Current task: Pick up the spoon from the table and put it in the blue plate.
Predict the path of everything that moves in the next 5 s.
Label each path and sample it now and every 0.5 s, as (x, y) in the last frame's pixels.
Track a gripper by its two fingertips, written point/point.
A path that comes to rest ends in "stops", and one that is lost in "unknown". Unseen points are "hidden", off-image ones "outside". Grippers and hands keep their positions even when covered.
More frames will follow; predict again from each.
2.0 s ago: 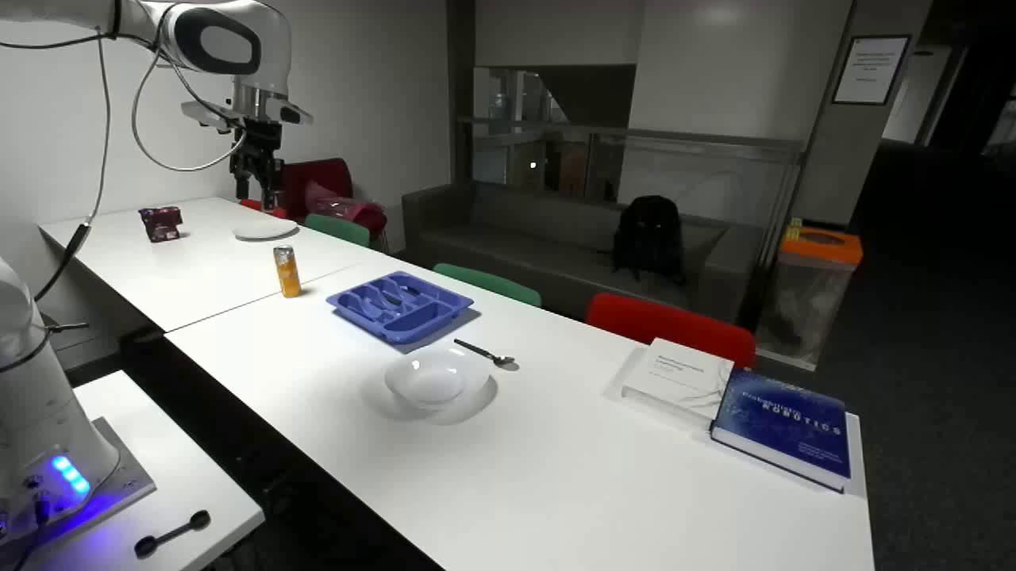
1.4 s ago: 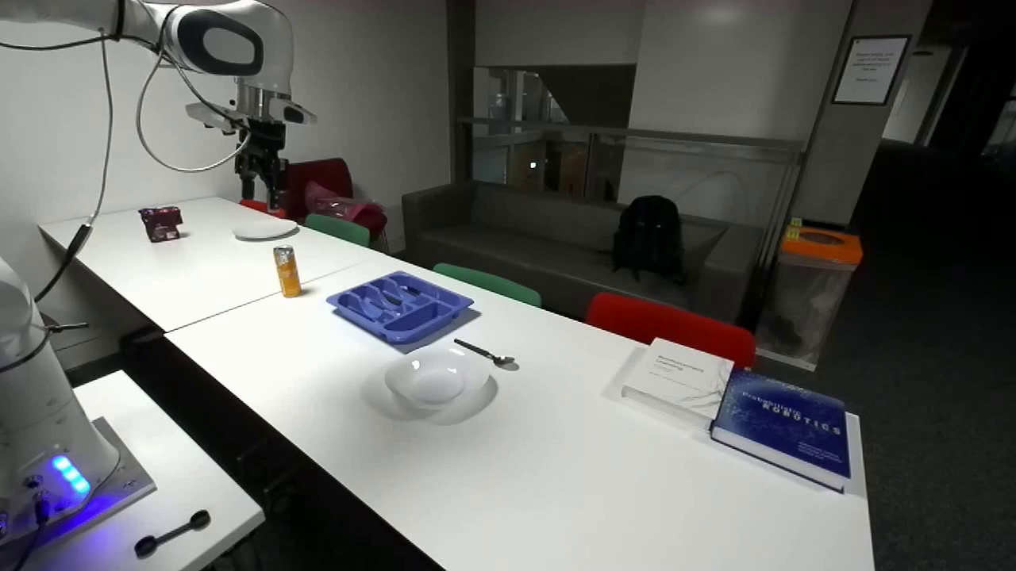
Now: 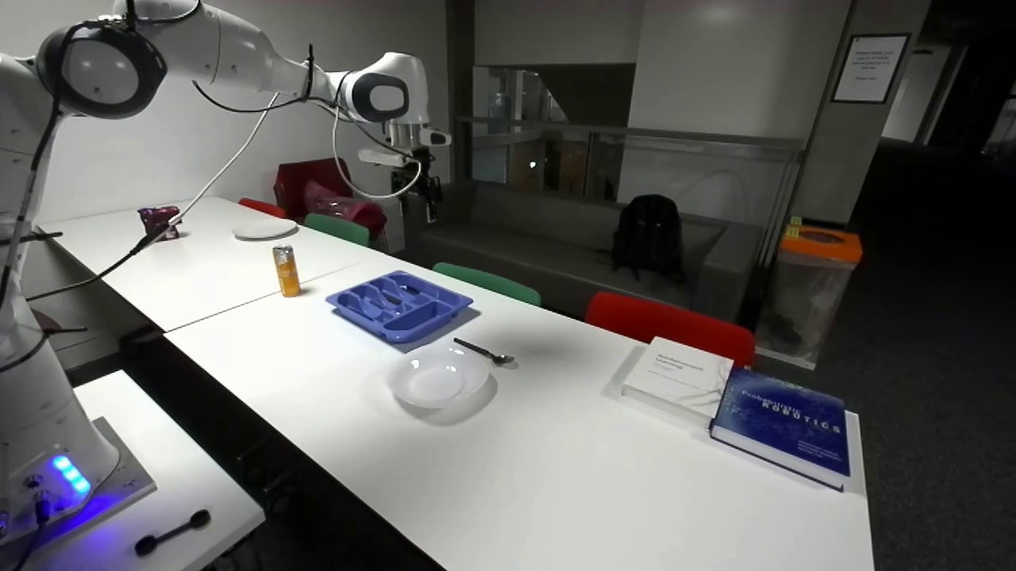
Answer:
gripper: (432, 223)/(407, 217) (435, 232)/(413, 223) (464, 282)/(453, 264) (460, 276)/(463, 257) (457, 277)/(463, 259) (464, 282)/(479, 262) (467, 303)/(486, 284) (466, 313)/(487, 296) (469, 320)/(490, 304) (468, 325)/(490, 308) (466, 329)/(490, 313)

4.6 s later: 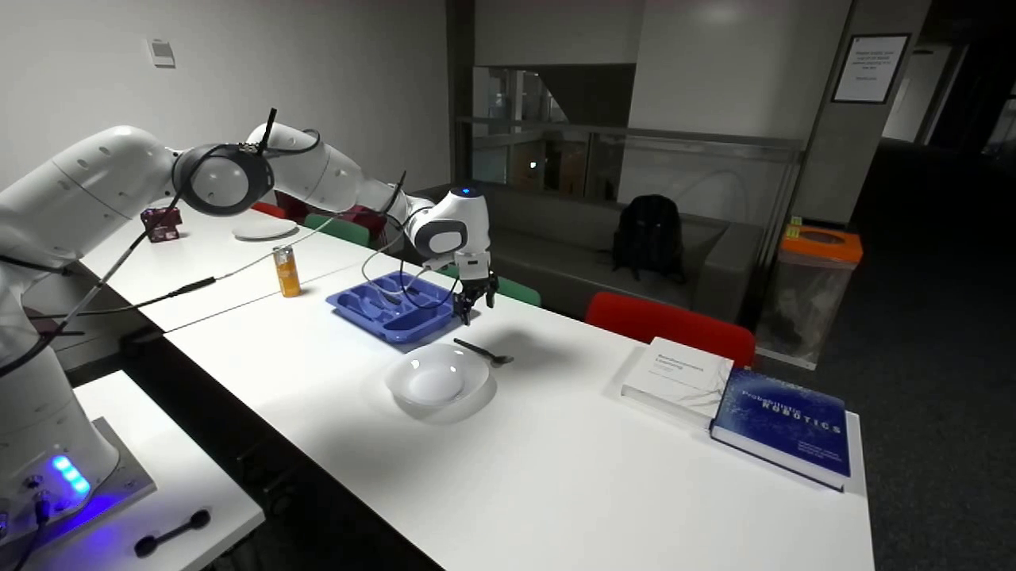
gripper: (468, 325)/(490, 308) (466, 330)/(490, 315) (464, 340)/(489, 325) (468, 341)/(482, 334) (473, 343)/(481, 339) (469, 350)/(480, 344) (468, 350)/(478, 344) (468, 350)/(476, 346) (468, 351)/(475, 348) (471, 349)/(475, 347) (482, 341)/(485, 339)

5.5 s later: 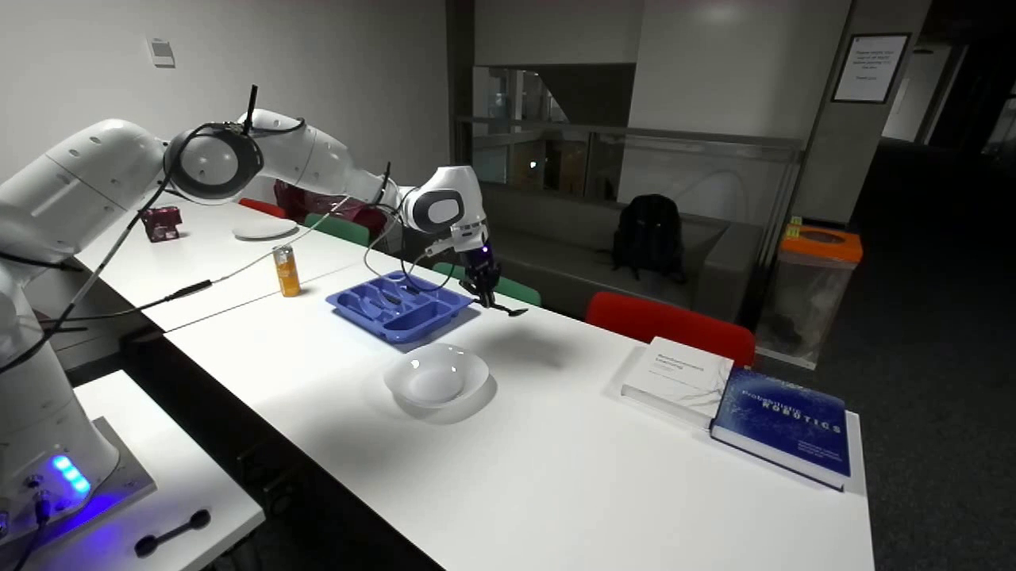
metal spoon: (502, 308) (484, 285) (469, 278) (467, 279) (467, 279) (460, 278) (447, 272) (427, 268) (412, 268) (404, 270) (394, 274)
gripper: (488, 308)/(491, 306) (476, 279)/(479, 277) (460, 279)/(463, 277) (460, 280)/(463, 278) (460, 280)/(463, 278) (454, 281)/(457, 279) (439, 271)/(443, 269) (422, 269)/(425, 267) (401, 267)/(405, 265) (401, 272)/(403, 270) (386, 273)/(389, 272)

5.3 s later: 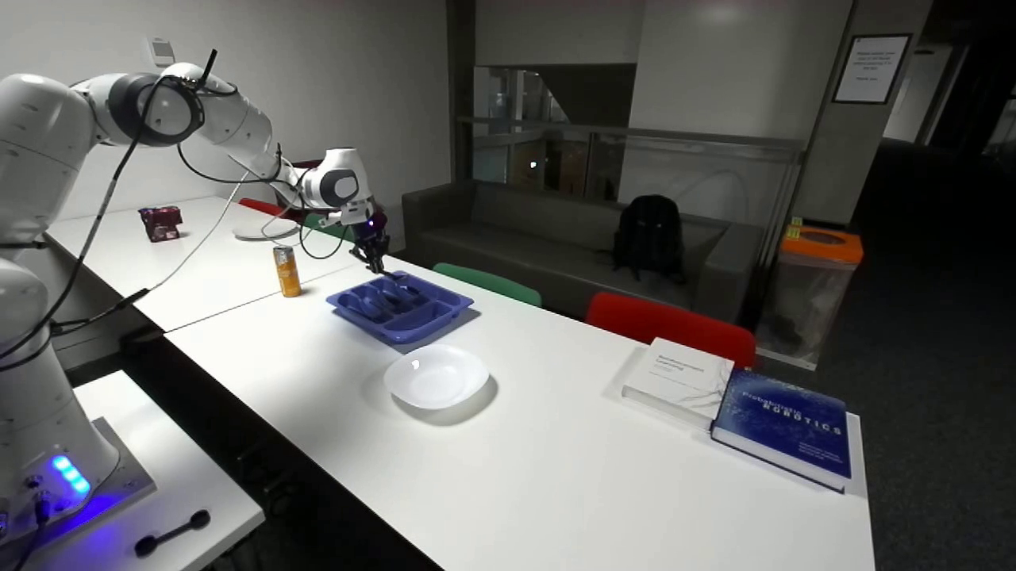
metal spoon: (389, 276) (387, 280) (386, 284) (386, 289) (386, 294) (385, 300) stops
gripper: (378, 273)/(381, 272) (376, 278)/(379, 276) (377, 281)/(380, 279) (376, 287)/(379, 285) (376, 292)/(379, 290) (375, 298)/(379, 296) (375, 302)/(378, 301) (368, 302)/(385, 296) (366, 293)/(390, 285) (363, 279)/(389, 270) (360, 281)/(390, 270)

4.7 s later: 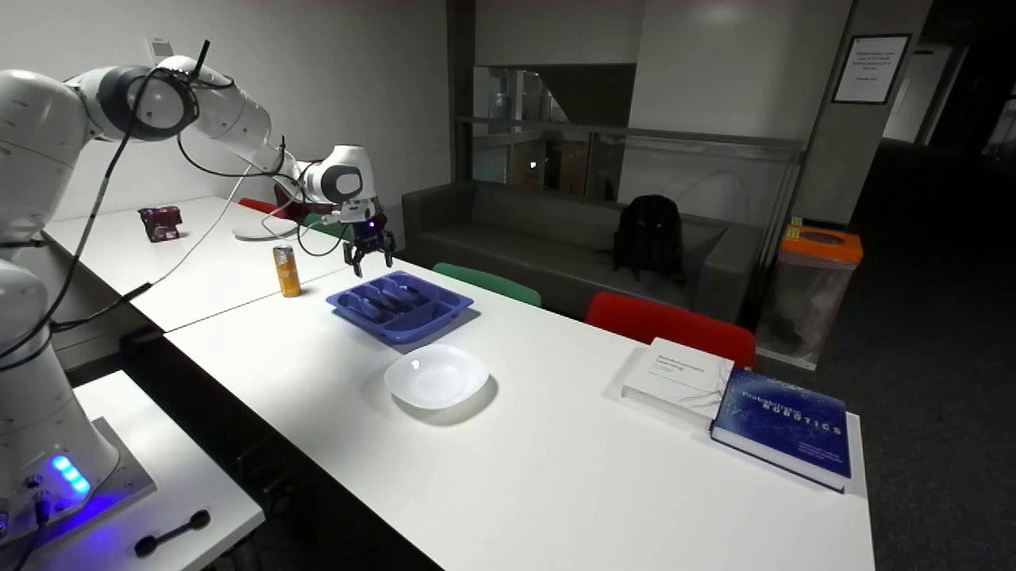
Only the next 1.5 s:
gripper: (362, 277)/(389, 267) (358, 288)/(389, 277) (338, 323)/(373, 311) (337, 324)/(372, 312)

